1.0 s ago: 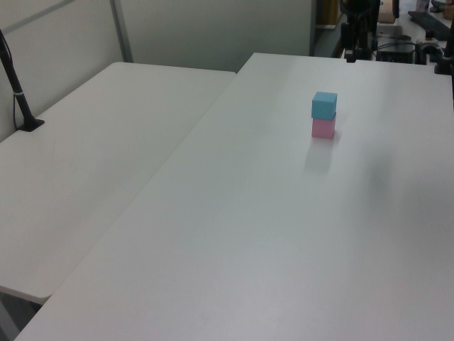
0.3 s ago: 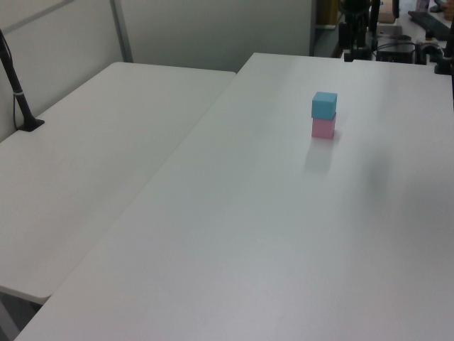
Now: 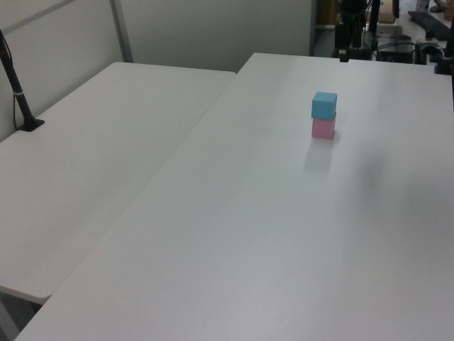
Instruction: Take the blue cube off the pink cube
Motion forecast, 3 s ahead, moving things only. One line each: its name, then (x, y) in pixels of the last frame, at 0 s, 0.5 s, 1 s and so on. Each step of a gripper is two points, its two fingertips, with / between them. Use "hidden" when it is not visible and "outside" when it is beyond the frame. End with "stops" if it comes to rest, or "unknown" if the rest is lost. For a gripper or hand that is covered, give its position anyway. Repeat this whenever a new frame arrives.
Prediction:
blue cube: (324, 106) (324, 106) (324, 106) (317, 103) (287, 111) (279, 118) (279, 118)
gripper: (356, 48)/(344, 62) (337, 65)/(324, 79) (329, 93)/(321, 108) (323, 97)/(318, 105) (291, 102)/(285, 110) (286, 113)/(278, 125) (310, 70)/(296, 81)

